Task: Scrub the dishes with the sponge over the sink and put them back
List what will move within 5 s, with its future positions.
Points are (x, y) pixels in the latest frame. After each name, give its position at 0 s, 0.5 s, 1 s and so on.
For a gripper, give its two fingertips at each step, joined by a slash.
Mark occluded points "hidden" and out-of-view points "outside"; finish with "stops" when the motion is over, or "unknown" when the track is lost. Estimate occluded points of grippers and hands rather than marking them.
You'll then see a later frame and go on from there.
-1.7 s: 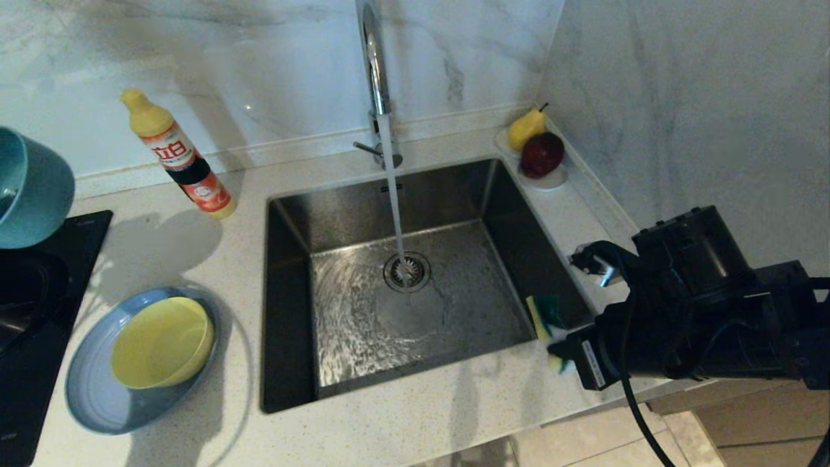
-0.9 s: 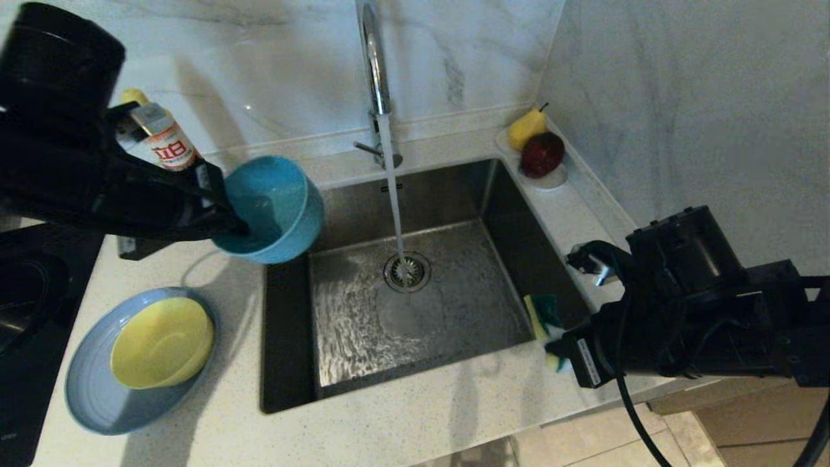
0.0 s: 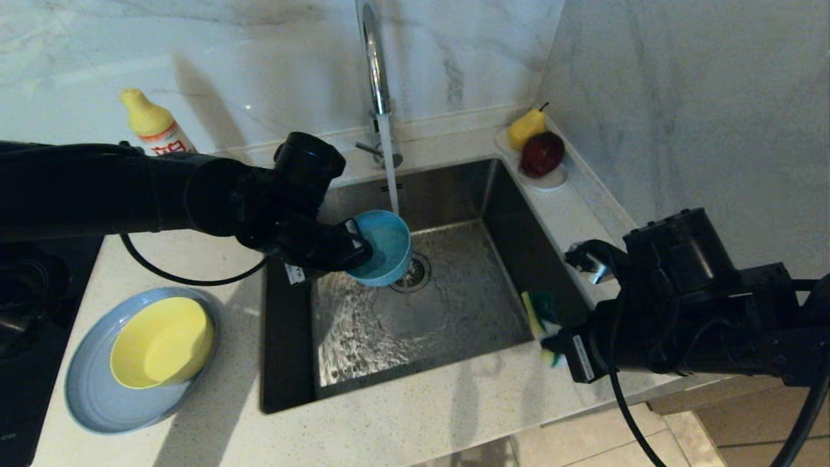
teal bowl: (375, 248) (383, 236) (386, 234) (386, 233) (383, 232) (374, 232) (347, 228) (324, 208) (322, 205) (329, 214) (336, 222)
robot's left gripper: (348, 266)/(349, 266) (357, 255)/(359, 254) (360, 252)/(362, 251) (361, 252)/(362, 251) (361, 251)/(363, 250) (353, 251)/(355, 250) (312, 244)/(314, 243) (291, 213)/(293, 213) (286, 196)/(289, 195) (287, 191)/(289, 190) (305, 210)/(307, 210)

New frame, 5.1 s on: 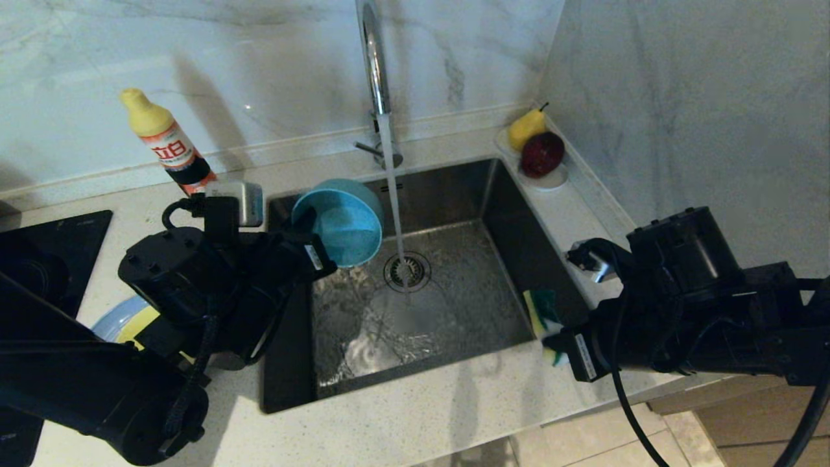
teal bowl: (337, 223) (340, 219) (328, 192) (297, 135) (279, 118) (304, 213) (330, 283) (361, 280) (378, 261) (382, 250) (385, 248)
yellow and green sponge: (546, 327) (544, 326) (541, 320) (540, 319) (541, 317) (542, 296) (547, 263) (536, 241) (500, 242) (447, 259) (420, 266)
robot's left gripper: (306, 212)/(308, 212) (309, 208)/(311, 208) (295, 178)/(297, 178) (259, 121)/(261, 121) (241, 107)/(244, 107) (274, 197)/(277, 197) (302, 296)/(304, 296) (334, 279)/(336, 278) (345, 264)/(348, 264) (350, 259)/(352, 258) (353, 251)/(355, 250)
robot's right gripper: (541, 347)/(542, 346) (540, 346)/(541, 346) (536, 341)/(538, 340) (535, 339)/(536, 339) (535, 337)/(537, 336) (532, 316)/(533, 316) (537, 292)/(538, 292) (535, 258)/(536, 259) (473, 290)/(474, 290) (416, 294)/(417, 294) (396, 300)/(398, 300)

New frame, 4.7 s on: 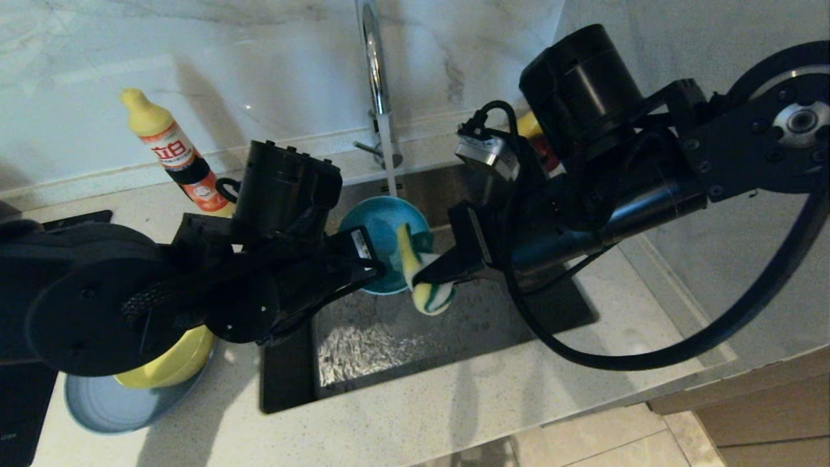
teal bowl: (384, 245) (387, 250) (389, 253) (389, 246) (395, 238) (395, 235) (394, 231) (398, 234) (399, 237) (396, 233) (389, 232)
yellow and green sponge: (423, 267) (418, 266) (414, 264) (414, 263) (409, 268) (414, 256) (419, 244) (424, 226) (425, 222) (430, 225) (428, 239)
robot's left gripper: (349, 255)/(351, 255) (358, 257)/(361, 257) (350, 263)/(352, 262) (353, 253)/(355, 252) (354, 228)/(356, 228) (353, 223)/(356, 223) (353, 226)/(355, 226) (356, 232)/(358, 231) (360, 239)/(363, 239) (352, 230)/(355, 229) (347, 218)/(349, 218)
robot's right gripper: (404, 293)/(406, 293) (393, 297)/(394, 297) (400, 283)/(401, 284) (397, 287)/(398, 287) (388, 296)/(390, 296) (390, 292)/(391, 292) (415, 261)/(416, 261) (420, 239)/(421, 240) (415, 227)/(416, 228) (434, 236)/(435, 236) (433, 255)/(434, 256)

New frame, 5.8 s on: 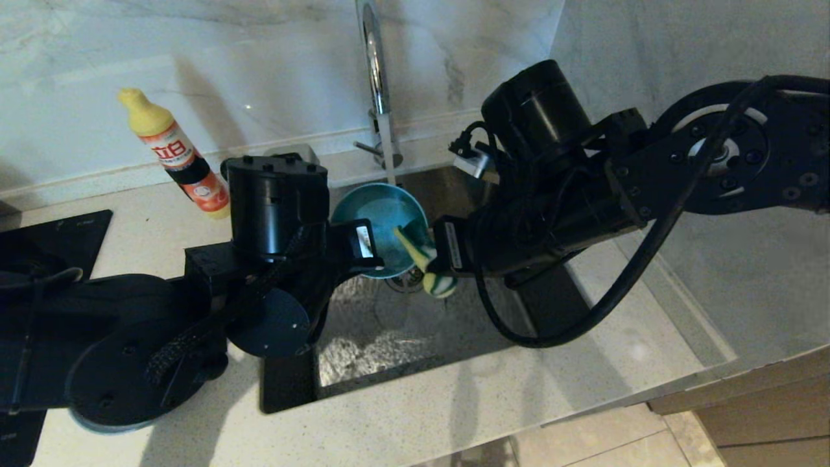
teal bowl: (379, 231) (386, 235) (394, 239) (393, 238) (392, 237) (385, 239) (382, 244) (386, 257) (378, 276) (379, 266) (380, 252)
yellow and green sponge: (425, 262) (416, 271) (407, 280) (400, 280) (393, 279) (412, 265) (423, 242) (458, 207) (499, 196) (523, 207) (544, 222)
robot's left gripper: (338, 227)/(340, 227) (348, 230)/(351, 230) (351, 233)/(353, 233) (351, 229)/(353, 229) (351, 232)/(353, 231) (345, 240)/(348, 240) (344, 250)/(346, 249) (345, 252)/(347, 252) (339, 275)/(341, 275) (347, 283)/(349, 282) (351, 272)/(352, 271)
robot's right gripper: (420, 278)/(421, 278) (406, 290)/(408, 290) (390, 300)/(392, 300) (376, 301)/(377, 301) (376, 297)/(378, 297) (406, 274)/(407, 274) (424, 246)/(426, 246) (438, 220)/(439, 220) (479, 207)/(481, 207) (513, 234)/(514, 234) (531, 250)/(532, 250)

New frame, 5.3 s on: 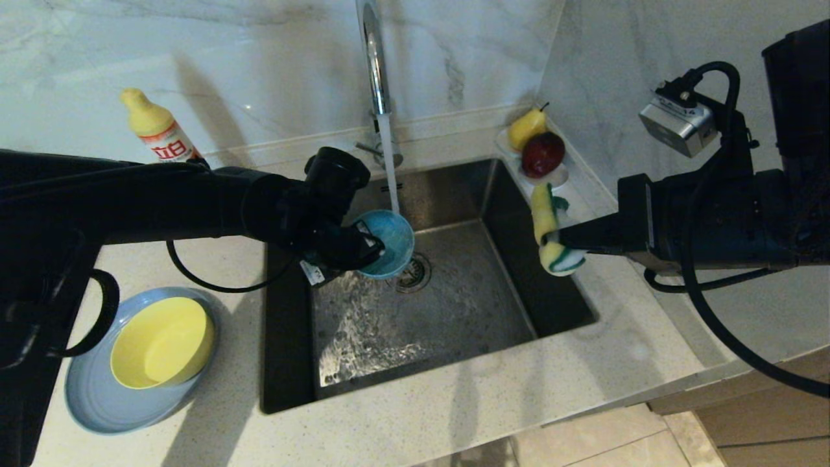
teal bowl: (381, 244) (384, 254) (384, 261) (372, 252) (370, 243) (364, 230) (369, 227) (360, 228) (344, 220) (329, 195) (325, 176)
yellow and green sponge: (555, 230) (561, 232) (565, 234) (564, 236) (561, 241) (560, 244) (560, 249) stops
robot's left gripper: (354, 265)/(356, 264) (362, 269)/(363, 268) (359, 282)/(361, 281) (346, 273)/(348, 272) (351, 270)/(353, 269) (350, 260)/(351, 259) (356, 254)/(357, 252) (359, 260)/(360, 259) (311, 235)/(313, 234) (294, 208)/(296, 208) (275, 153)/(277, 152)
robot's right gripper: (540, 245)/(541, 246) (550, 251)/(551, 251) (551, 248)/(552, 249) (549, 250)/(549, 251) (546, 256)/(547, 256) (546, 258)/(547, 258) (546, 263)/(547, 263) (546, 266)/(547, 266) (546, 271)/(547, 271) (544, 271)/(545, 271) (539, 269)/(540, 269)

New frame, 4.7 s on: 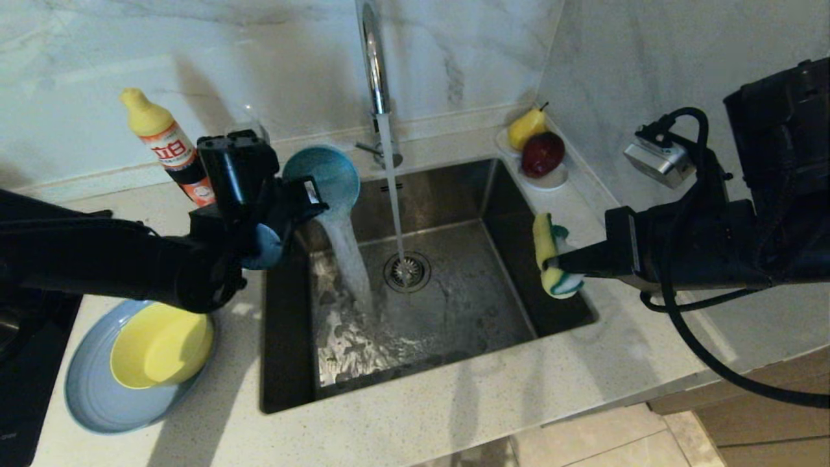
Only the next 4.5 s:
teal bowl: (322, 183) (327, 170) (331, 157) (321, 144) (310, 157) (302, 162) (226, 198) (150, 199) (54, 220) (16, 240)
yellow and green sponge: (556, 256) (554, 248) (551, 241) (549, 242) (551, 245) (556, 263) (564, 276) (571, 283) stops
robot's left gripper: (289, 184)/(290, 184) (278, 147)/(280, 147) (294, 153)/(296, 153) (282, 137)/(284, 137) (274, 151)/(276, 151) (276, 163)/(278, 163) (198, 230)/(201, 229) (121, 229)/(123, 228) (4, 257)/(7, 256) outside
robot's right gripper: (542, 270)/(543, 270) (538, 268)/(539, 268) (535, 255)/(536, 255) (533, 255)/(534, 255) (535, 259)/(536, 260) (542, 279)/(542, 279) (549, 293)/(550, 294) (558, 297)/(558, 298) stops

